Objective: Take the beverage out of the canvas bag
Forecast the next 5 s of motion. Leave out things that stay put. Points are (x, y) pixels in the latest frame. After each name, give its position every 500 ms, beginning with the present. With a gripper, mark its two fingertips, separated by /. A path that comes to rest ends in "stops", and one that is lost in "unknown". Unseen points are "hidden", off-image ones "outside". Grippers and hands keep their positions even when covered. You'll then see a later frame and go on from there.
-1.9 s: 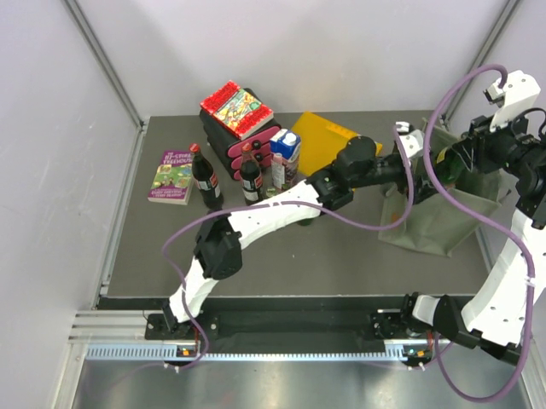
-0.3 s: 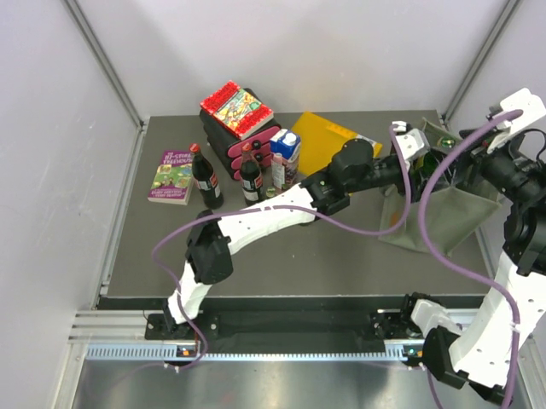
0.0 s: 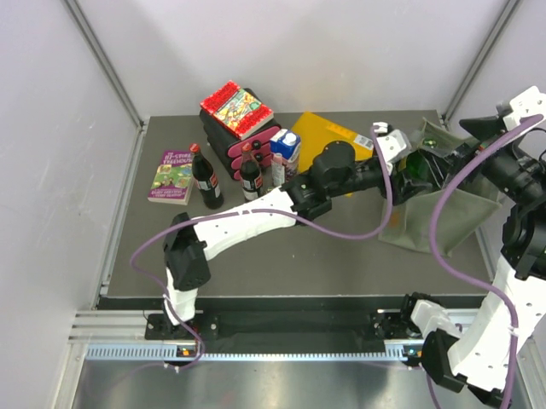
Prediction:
green glass bottle: (420, 164) (375, 170) (326, 215) (290, 230) (251, 219) (236, 216) (236, 216) (236, 219) (236, 229) (235, 233) (235, 233)
robot's left gripper: (417, 156)/(430, 183) (372, 163)/(388, 188) (323, 204)/(336, 229) (289, 231)/(303, 250) (247, 217)/(267, 225) (226, 214)/(247, 216) (228, 214)/(248, 216) (228, 216)/(249, 219) (227, 215)/(249, 218) (225, 210)/(250, 215) (223, 197)/(250, 205)
robot's right gripper: (421, 144)/(457, 120) (415, 142)/(451, 118) (406, 155)/(435, 134) (398, 176)/(425, 156) (397, 178)/(424, 158) (396, 181)/(422, 161) (395, 185)/(421, 165) (395, 187)/(421, 167) (396, 184)/(422, 165) (396, 183)/(422, 164) (404, 173)/(432, 156)

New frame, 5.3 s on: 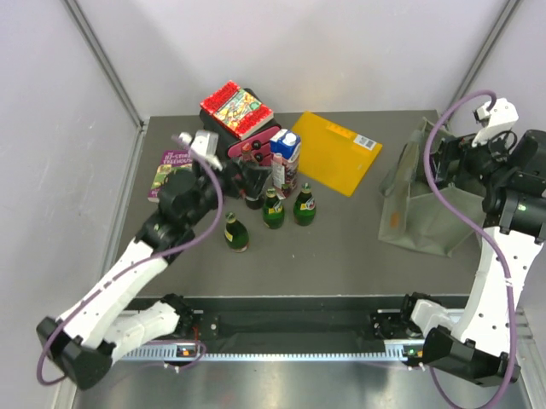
robot's left gripper: (245, 163)/(271, 168) (325, 160)/(345, 161) (392, 174)/(414, 175) (393, 200)/(416, 206) (406, 208)/(409, 209) (409, 213)/(410, 213) (408, 206)/(412, 208) (405, 194)/(417, 202) (416, 200)/(417, 200) stops
robot's right gripper: (428, 154)/(461, 146) (451, 172)/(457, 171) (445, 193)/(447, 193) (435, 210)/(437, 209) (438, 197)/(443, 196) (451, 183)/(457, 183) (445, 221)/(449, 219) (441, 223)/(446, 221) (448, 201)/(456, 198) (455, 185)/(467, 182) (443, 214)/(454, 210)

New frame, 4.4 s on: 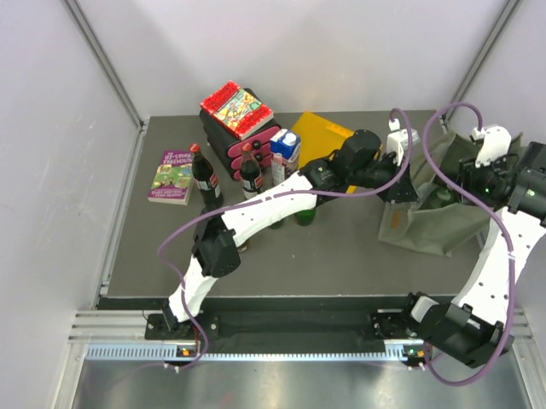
robot's left gripper: (420, 200)/(420, 200) (418, 204)/(419, 204) (401, 190)/(412, 206) (409, 197)/(409, 229) (423, 229)/(418, 258) (430, 214)/(427, 245) (428, 221)/(427, 234) (428, 219)/(427, 236) (425, 232)/(425, 232) stops
robot's right gripper: (455, 186)/(466, 183) (444, 212)/(455, 208) (441, 213)/(452, 210) (435, 212)/(447, 208) (434, 213)/(446, 210) (433, 215)/(445, 212) (433, 216)/(445, 213) (431, 220)/(443, 217) (433, 219)/(445, 216) (447, 191)/(464, 187) (444, 209)/(452, 208)

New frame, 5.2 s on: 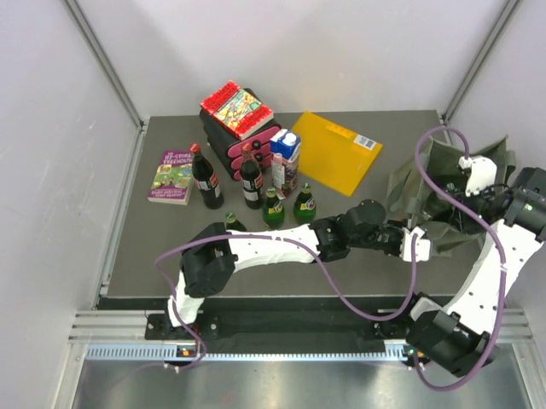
robot's left gripper: (425, 239)/(425, 239) (423, 232)/(423, 241) (398, 182)/(411, 206) (411, 189)/(428, 205) (425, 200)/(429, 202) (429, 203)/(429, 203) (430, 206)/(430, 206) (427, 208)/(427, 208) (418, 210)/(418, 211) (414, 210)/(423, 228) (416, 202)/(428, 223)
robot's right gripper: (452, 220)/(454, 220) (451, 235)/(454, 234) (453, 229)/(457, 228) (451, 223)/(457, 222) (449, 219)/(455, 218) (451, 201)/(465, 200) (443, 193)/(457, 191) (445, 209)/(448, 208) (439, 230)/(440, 230) (438, 236)/(439, 235) (436, 234)/(438, 234)

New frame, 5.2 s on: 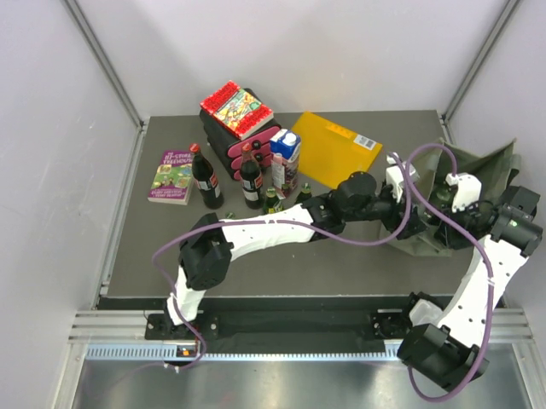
green glass bottle: hidden hidden (449, 216) (449, 216) (449, 216) (449, 216) (449, 215) (449, 214) (455, 206) (468, 192) (473, 190)
robot's left gripper: (416, 209)/(429, 228) (426, 229)/(429, 234) (428, 229)/(430, 232) (431, 227)/(433, 230) (431, 227)/(433, 230) (430, 227)/(433, 230) (430, 226)/(432, 229) (430, 225)/(432, 228) (416, 204)/(430, 219) (403, 169)/(422, 191) (409, 171)/(421, 202)
robot's right gripper: (436, 234)/(438, 234) (436, 231)/(440, 231) (446, 195)/(454, 195) (451, 184)/(465, 185) (448, 200)/(462, 199) (447, 207)/(462, 206) (447, 210)/(459, 209) (449, 209)/(457, 209) (458, 195)/(466, 194) (475, 173)/(485, 171) (481, 166)/(492, 163)

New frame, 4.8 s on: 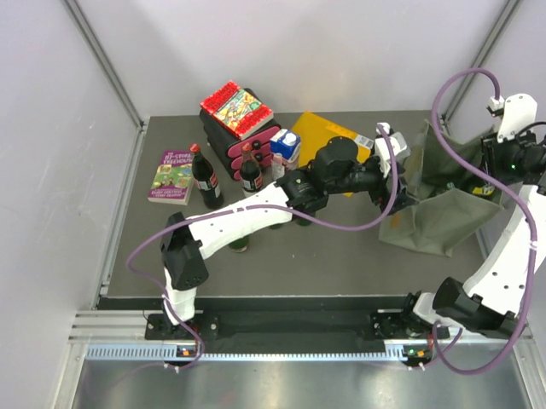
green glass bottle: (474, 192) (471, 186) (464, 180) (457, 173) (451, 169) (449, 167) (447, 168) (445, 169) (442, 167) (437, 159) (431, 149)
robot's left gripper: (405, 171)/(419, 201) (422, 168)/(434, 197) (435, 147)/(453, 175) (440, 139)/(459, 170) (444, 144)/(460, 174) (449, 148)/(462, 172) (451, 148)/(467, 181) (449, 150)/(465, 183) (447, 155)/(461, 181) (446, 151)/(460, 180) (418, 144)/(432, 172)
robot's right gripper: (481, 168)/(492, 164) (480, 159)/(490, 156) (473, 149)/(484, 146) (466, 140)/(476, 137) (458, 137)/(467, 134) (455, 134)/(464, 130) (453, 131)/(462, 127) (448, 132)/(457, 127) (443, 134)/(452, 128) (429, 135)/(460, 113) (422, 123)/(455, 93)

